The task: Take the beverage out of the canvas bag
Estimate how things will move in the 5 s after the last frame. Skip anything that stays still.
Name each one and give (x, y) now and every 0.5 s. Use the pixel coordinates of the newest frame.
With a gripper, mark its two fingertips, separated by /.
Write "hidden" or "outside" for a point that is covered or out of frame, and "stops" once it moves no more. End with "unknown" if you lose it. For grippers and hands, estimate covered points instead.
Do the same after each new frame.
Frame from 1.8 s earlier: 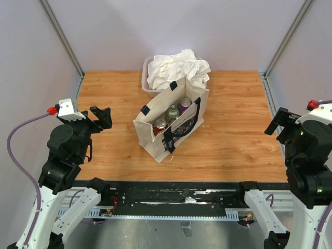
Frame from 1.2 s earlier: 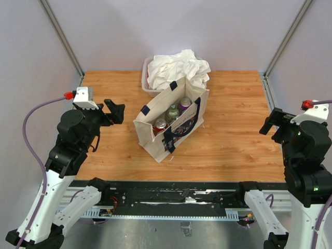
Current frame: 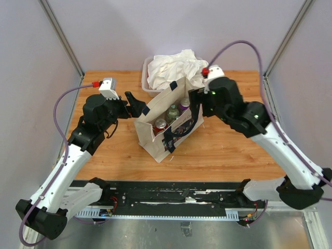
robot's left gripper: (128, 103)/(144, 103) (137, 105)/(151, 105) (148, 105)/(149, 105) (149, 105)/(149, 105) (147, 109)/(150, 109) (137, 101)/(152, 102) (145, 127)/(158, 131) (154, 138)/(170, 139) (155, 139)/(171, 137) (154, 136)/(169, 132) (157, 138)/(168, 135)
robot's right gripper: (191, 106)/(212, 100) (183, 107)/(198, 101) (183, 117)/(192, 114) (192, 133)/(199, 131) (190, 143)/(196, 141) (187, 141)/(194, 139) (186, 143)/(192, 140) stops

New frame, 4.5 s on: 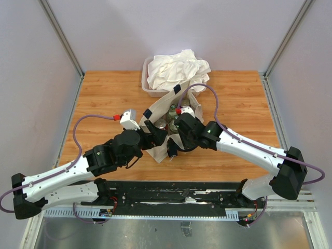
robot's left gripper: (152, 134)/(167, 131) (156, 138)/(170, 134) (160, 140)/(162, 139) (158, 150)/(158, 150) (158, 154)/(159, 154) (159, 157)/(159, 157) (159, 157)/(159, 157) (159, 158)/(159, 158) (155, 161)/(155, 161) stops
robot's right gripper: (185, 143)/(191, 140) (185, 143)/(191, 140) (183, 143)/(189, 140) (183, 144)/(189, 141) (175, 134)/(182, 130) (167, 138)/(170, 137) (164, 130)/(166, 128) (164, 142)/(166, 141) (160, 150)/(161, 149) (161, 151)/(164, 149) (162, 139)/(175, 131)

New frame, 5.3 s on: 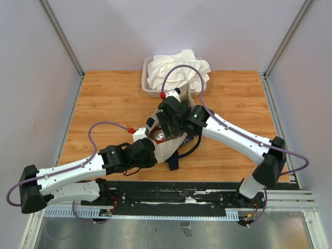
clear glass bottle: (175, 130) (175, 130) (175, 130) (175, 130) (175, 130) (175, 129) (175, 127) (178, 115) (201, 93) (235, 102) (242, 115)
robot's left gripper: (156, 161)/(156, 161) (157, 161)/(157, 161) (158, 161)/(158, 161) (158, 161)/(158, 161) (158, 161)/(158, 161) (159, 161)/(159, 161) (159, 161)/(159, 161) (162, 160)/(162, 160) (163, 160)/(164, 160) stops
robot's right gripper: (167, 130)/(183, 122) (172, 120)/(183, 115) (172, 123)/(181, 119) (170, 124)/(178, 120) (169, 123)/(178, 119) (171, 120)/(175, 118) (171, 119)/(176, 116) (172, 105)/(177, 101) (201, 78)/(208, 74) (243, 86)/(250, 85) (241, 106)/(247, 107)

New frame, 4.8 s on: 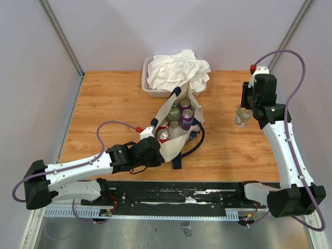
clear glass bottle: (244, 114) (240, 117) stops
robot's right gripper: (244, 98)/(250, 98) (240, 105)/(246, 106) (239, 105)/(244, 105) (234, 106)/(251, 108) (232, 84)/(252, 85) (179, 104)/(193, 96) (167, 135)/(181, 122) (161, 141)/(175, 129) (157, 139)/(172, 130) (157, 140)/(168, 133) (157, 142)/(168, 135)

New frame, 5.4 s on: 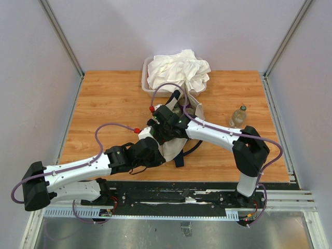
red soda can: (164, 136) hidden hidden hidden (220, 116) (217, 118) stops
robot's right gripper: (159, 141)/(170, 134) (163, 125)/(174, 115) (199, 96)/(216, 90) (220, 109)/(235, 107) (214, 111)/(227, 110) (212, 115)/(224, 114) (210, 118)/(223, 118) (207, 117)/(224, 116) (213, 89)/(233, 88) (196, 81)/(216, 74) (180, 101)/(197, 90)

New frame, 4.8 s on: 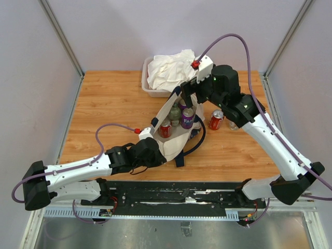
purple soda can: (187, 119) (187, 119) (187, 119) (187, 119) (187, 119) (187, 119) (187, 119) (187, 119) (183, 109) hidden (238, 117)
robot's right gripper: (181, 95)/(200, 83) (175, 111)/(187, 101) (174, 119)/(188, 110) (180, 119)/(196, 111) (178, 120)/(193, 111) (182, 119)/(193, 112) (183, 119)/(193, 112) (183, 118)/(194, 111) (179, 107)/(190, 98) (190, 98)/(204, 89) (236, 120)/(252, 117)

